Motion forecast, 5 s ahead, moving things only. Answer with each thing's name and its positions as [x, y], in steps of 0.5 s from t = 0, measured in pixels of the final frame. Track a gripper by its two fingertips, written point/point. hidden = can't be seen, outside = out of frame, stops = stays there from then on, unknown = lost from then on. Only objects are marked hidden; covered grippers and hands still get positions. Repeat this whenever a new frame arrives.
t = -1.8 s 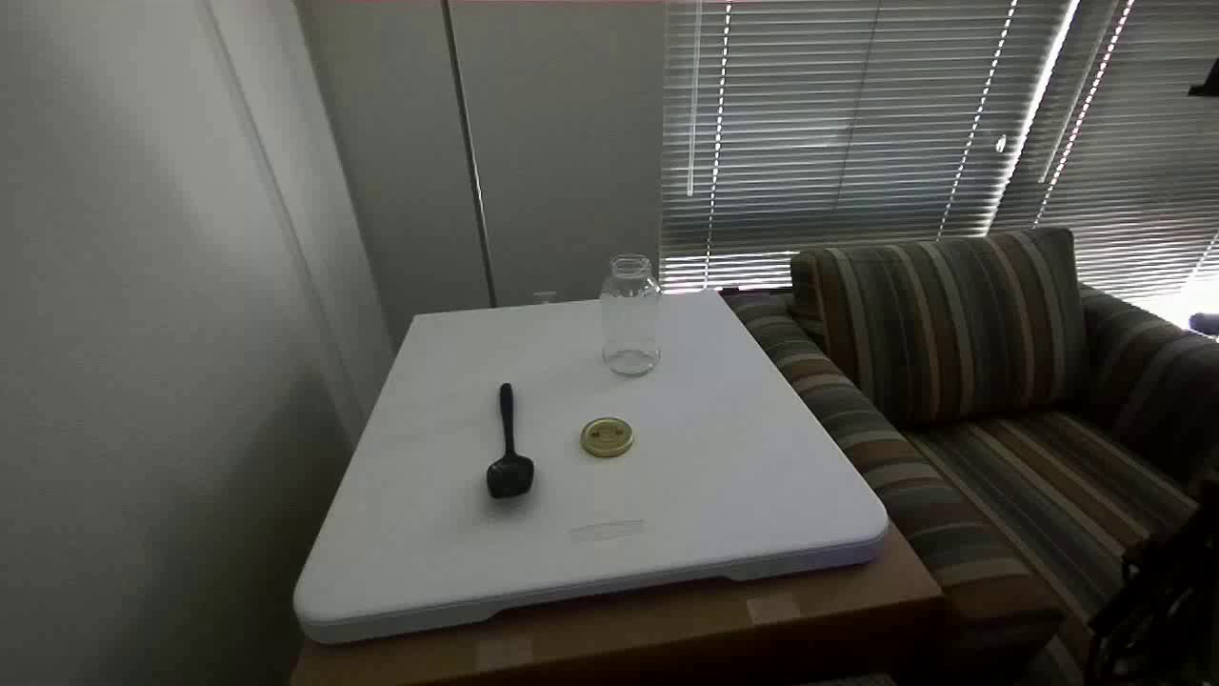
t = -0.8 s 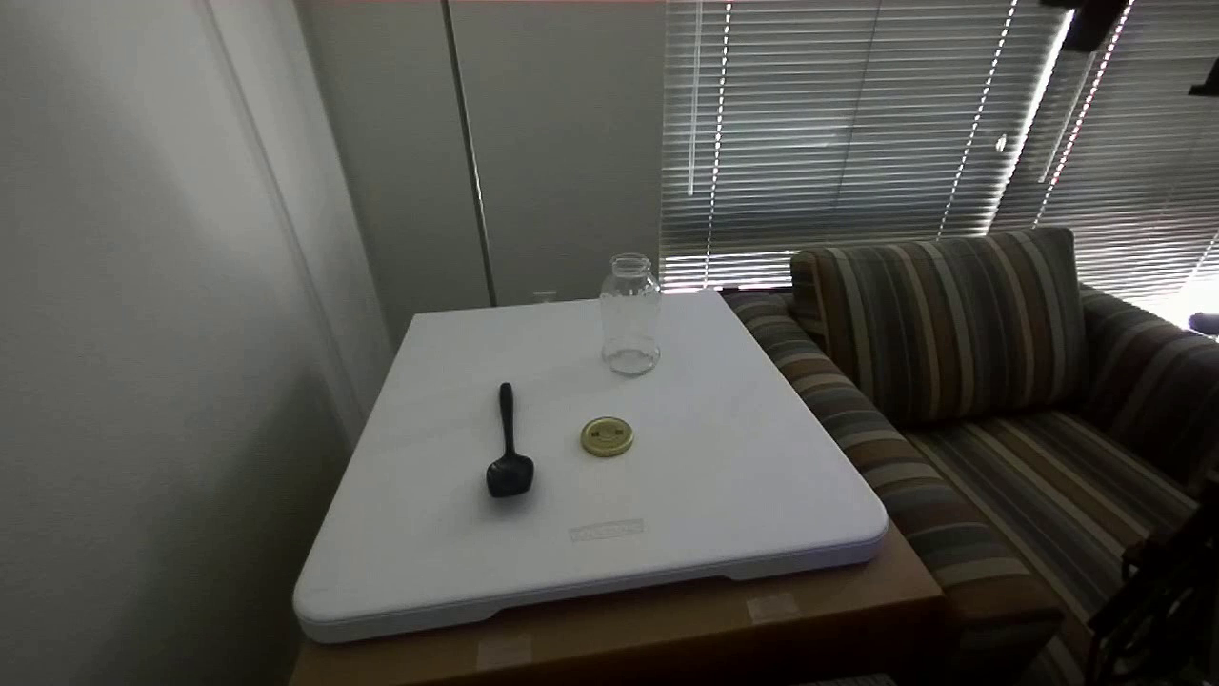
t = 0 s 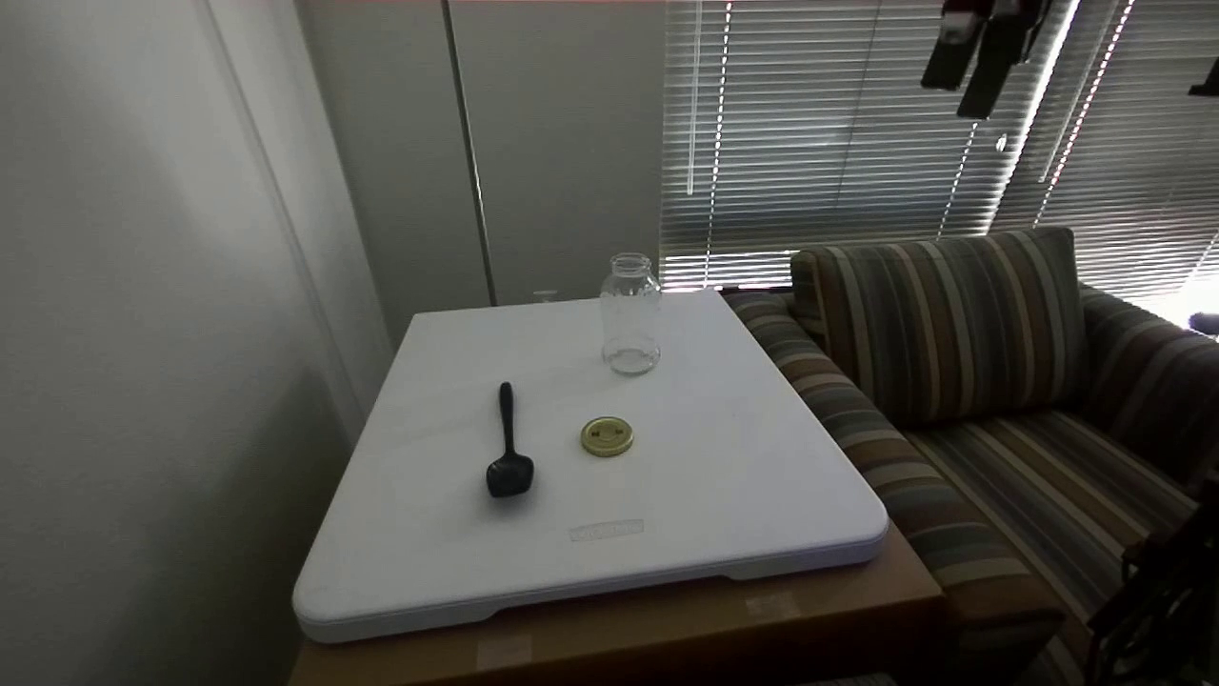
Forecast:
gripper: [965, 114]/[936, 90] [868, 174]/[830, 178] [733, 238]/[686, 253] [673, 285]/[626, 304] [666, 317]/[613, 347] [598, 396]/[543, 437] [586, 410]/[531, 454] [567, 456]/[515, 517] [554, 448]/[511, 514] [542, 458]/[502, 527] [534, 458]/[499, 529]

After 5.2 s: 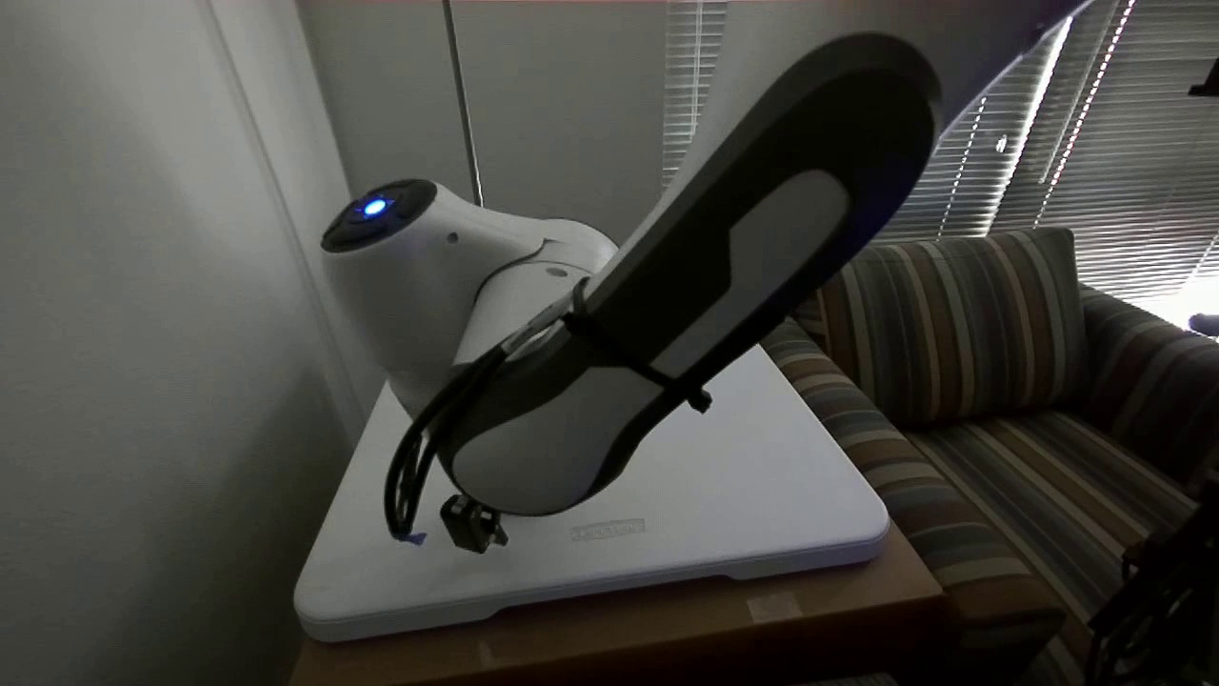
gripper: [529, 461]/[498, 536] [528, 457]/[499, 532] [532, 416]/[517, 488] [509, 442]/[497, 516] [507, 444]/[498, 508] [509, 459]/[505, 483] [505, 459]/[504, 465] [494, 441]/[493, 446] [482, 407]/[481, 412] [479, 373]/[478, 378] [468, 292]/[467, 297]

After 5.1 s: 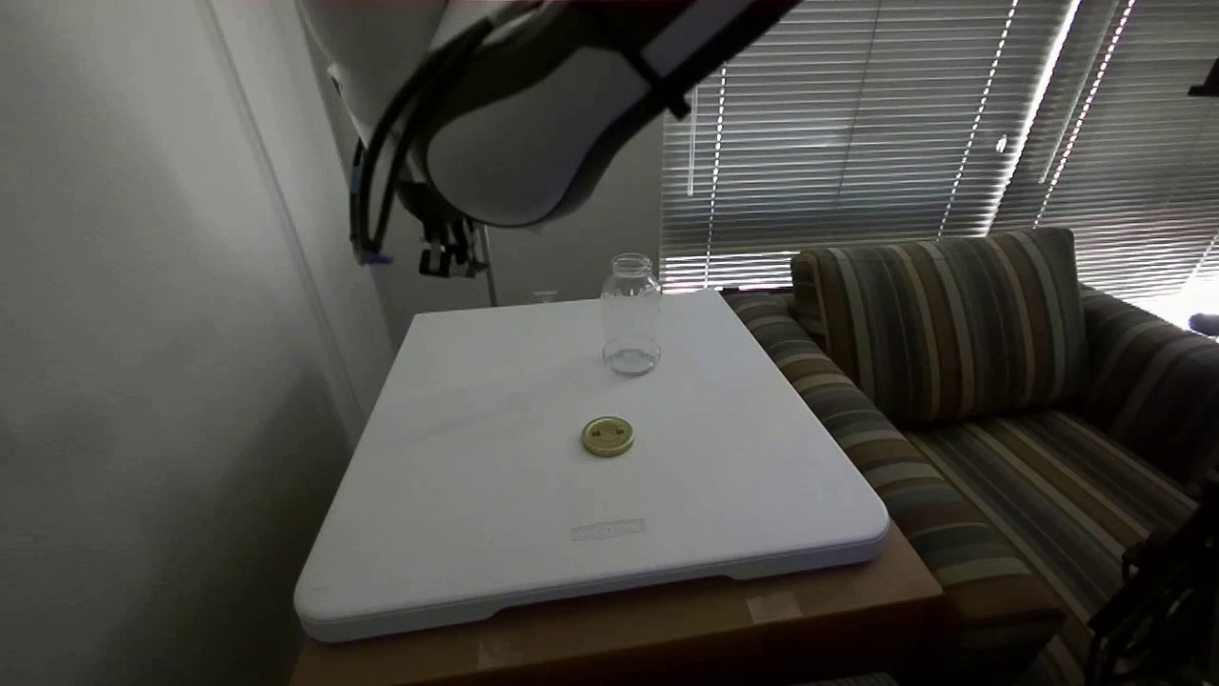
black plastic spoon: [469, 248] [469, 215] [469, 182] [491, 126] [553, 58] [584, 52] [603, 72] [631, 94] [636, 128] [609, 156] [594, 166]
gripper: [464, 266]/[463, 271] [464, 176]/[462, 180] [457, 143]/[456, 147] [482, 120]/[480, 124] [552, 2]/[548, 5] [569, 1]/[565, 3] [581, 22]/[576, 23] [614, 36]/[610, 37] [620, 70]/[616, 70] [598, 105]/[593, 105] [582, 112]/[578, 112]

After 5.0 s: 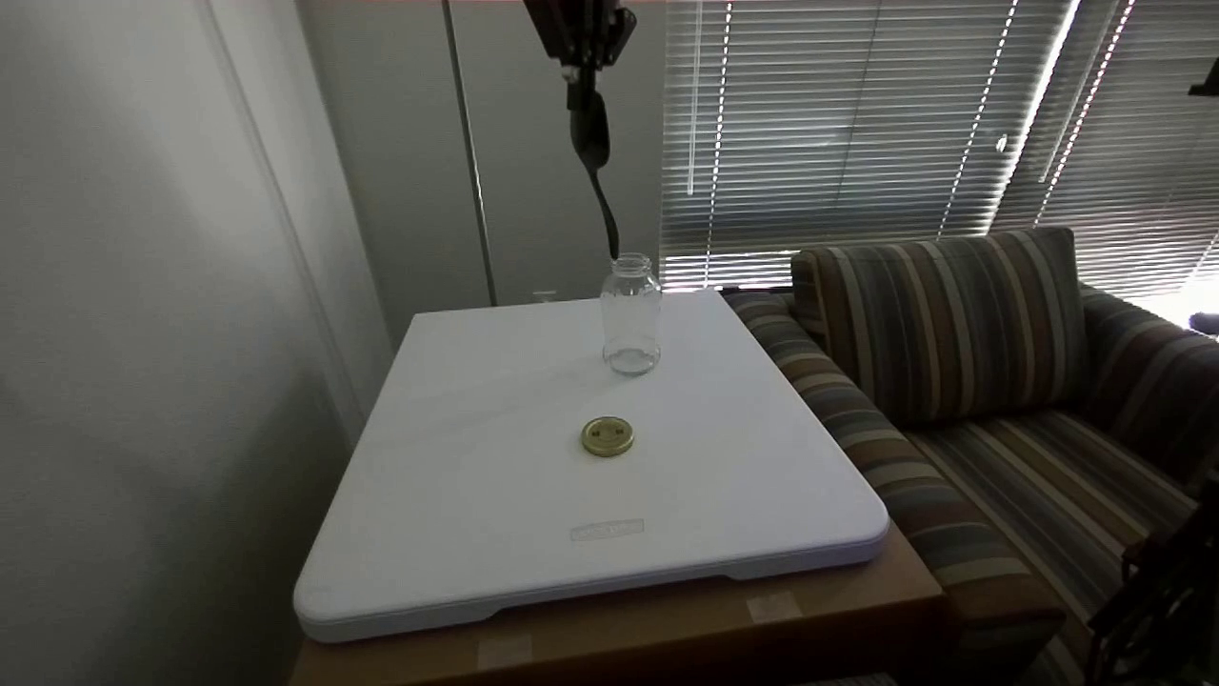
black plastic spoon: [594, 166] [598, 168] [602, 168] [620, 180] [625, 209] [630, 241] [636, 270] [647, 278] [661, 272] stops
clear glass jar: [630, 314] [630, 314] [630, 314] [630, 314] [630, 314] [632, 316] [636, 318] [650, 320] [657, 314] stops
gripper: [582, 112]/[578, 112] [585, 111]/[580, 111] [589, 113]/[584, 113] [606, 129]/[602, 129] [623, 163]/[618, 162] [623, 199]/[619, 199] [632, 241]/[628, 241] [635, 252]/[631, 251] [653, 230]/[649, 229] [654, 230]/[650, 229] [660, 226]/[637, 220]

